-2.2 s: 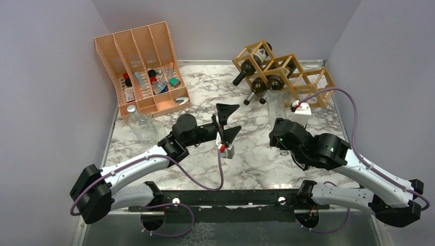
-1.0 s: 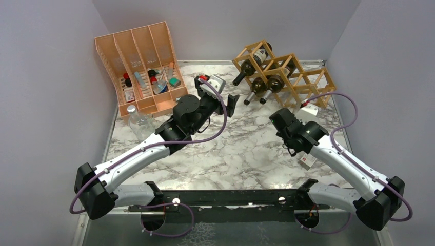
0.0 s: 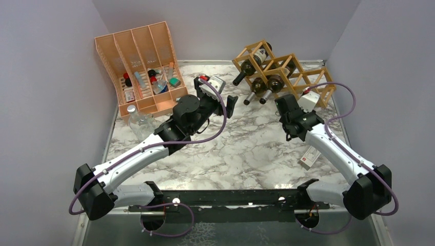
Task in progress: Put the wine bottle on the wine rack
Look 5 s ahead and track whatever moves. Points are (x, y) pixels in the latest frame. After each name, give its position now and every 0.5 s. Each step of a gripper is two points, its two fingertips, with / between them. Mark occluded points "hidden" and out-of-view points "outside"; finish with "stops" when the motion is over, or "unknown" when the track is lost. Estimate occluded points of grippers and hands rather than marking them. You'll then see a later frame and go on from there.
robot's left gripper: (216, 84)/(237, 96) (215, 84)/(236, 96) (215, 85)/(235, 96) (215, 86)/(235, 97) (214, 85)/(235, 97) (208, 80)/(230, 89) (186, 72)/(210, 79) (158, 75)/(184, 77) (133, 65)/(162, 62) (138, 64)/(168, 62) (140, 64)/(169, 62)
robot's right gripper: (290, 118)/(301, 123) (297, 108)/(309, 113) (300, 105)/(311, 109) (296, 100)/(312, 106) (297, 91)/(315, 98) (279, 92)/(294, 95) (233, 110)/(244, 104) (177, 130)/(185, 118) (145, 129)/(154, 116) (143, 122)/(147, 115) (144, 121)/(147, 116)

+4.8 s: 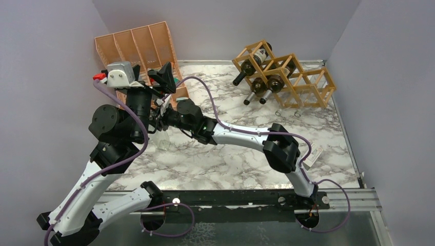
clear glass bottle: (160, 136) (194, 125) (232, 113) (251, 113) (248, 111) (246, 113) (244, 112) (237, 99) (239, 97) (241, 94) (246, 91)
robot's left gripper: (140, 64)/(169, 62) (147, 68)/(176, 66) (192, 76)/(215, 86) (231, 103)/(239, 126) (244, 107)/(249, 127) (243, 105)/(248, 119) (244, 106)/(243, 120) (247, 100)/(245, 111) (247, 100)/(245, 110) (247, 101)/(244, 110) (240, 94)/(240, 112)
robot's right gripper: (144, 121)/(147, 116) (173, 113)/(178, 108) (233, 88)/(241, 87) (261, 87)/(269, 88) (253, 90)/(260, 90) (250, 98)/(262, 96) (258, 110)/(275, 105) (241, 125)/(258, 119) (239, 126)/(255, 121) (241, 125)/(254, 121) (247, 117)/(261, 115)

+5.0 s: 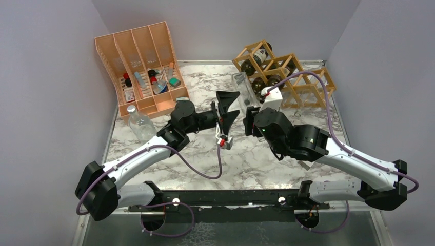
clear glass bottle: (245, 92) (263, 86) (282, 80) (300, 75) stops
robot's left gripper: (241, 94)/(240, 111) (228, 93)/(235, 114) (210, 82)/(230, 96) (210, 82)/(230, 95) (212, 84)/(231, 97) (212, 85)/(231, 98) (208, 81)/(229, 89) (170, 75)/(194, 75) (119, 97)/(140, 86) (115, 115)/(129, 103) (126, 111)/(132, 106)
robot's right gripper: (246, 119)/(260, 116) (262, 97)/(276, 98) (278, 84)/(290, 90) (283, 84)/(293, 92) (287, 80)/(296, 88) (281, 77)/(294, 90) (288, 74)/(303, 87) (278, 80)/(292, 86) (274, 83)/(286, 87) stops

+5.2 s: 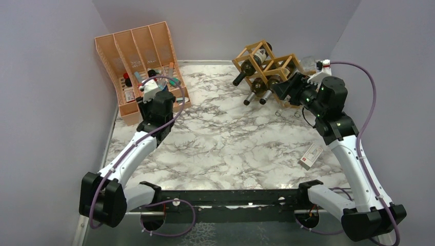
wide clear bottle with silver cap: hidden hidden (204, 122) (204, 122) (204, 122) (205, 121) (212, 124) (216, 128) stops
robot's left gripper: (140, 106)/(147, 103) (185, 99)/(192, 100) (202, 97)/(212, 102) (190, 80)/(207, 90) (161, 80)/(183, 82) (159, 80)/(182, 82) (173, 82)/(195, 85) (190, 85)/(209, 90) (198, 100)/(212, 104) (207, 109)/(216, 112) (209, 109)/(217, 112)
robot's right gripper: (273, 86)/(285, 89) (271, 91)/(283, 92) (257, 102)/(268, 99) (229, 109)/(241, 102) (196, 108)/(211, 100) (199, 104)/(204, 102) (219, 115)/(225, 112) (233, 145)/(238, 142) (233, 153)/(238, 151) (231, 152)/(237, 149) (224, 148)/(232, 145)

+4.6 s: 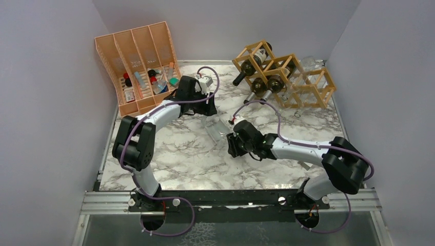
wide clear bottle with silver cap: (218, 132) (215, 129) (215, 129) (222, 123) (225, 92) (243, 55) (268, 47) (271, 55) stops
robot's left gripper: (207, 109)/(216, 112) (209, 109)/(217, 112) (209, 109)/(216, 112) (198, 91)/(210, 95) (185, 82)/(201, 84) (179, 77)/(195, 80) stops
robot's right gripper: (229, 151)/(236, 148) (224, 148)/(231, 145) (225, 149)/(230, 147) (233, 146)/(238, 143) (229, 118)/(236, 117) (232, 81)/(239, 83) (248, 66)/(252, 70) (249, 71)/(252, 76) (250, 66)/(254, 71) (251, 65)/(255, 70) (251, 60)/(258, 73)

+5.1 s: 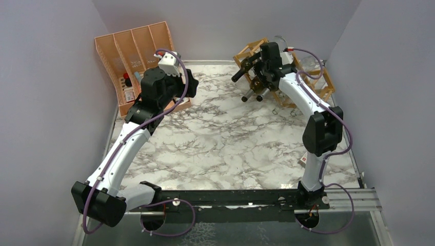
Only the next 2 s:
robot's left gripper: (181, 78)/(198, 81) (181, 78)/(198, 81) (181, 78)/(199, 82) (169, 98)/(189, 105) (153, 102)/(176, 106)
robot's right gripper: (251, 61)/(259, 75) (257, 60)/(266, 77) (272, 67)/(285, 82) (293, 108)/(313, 117) (322, 116)/(344, 122)

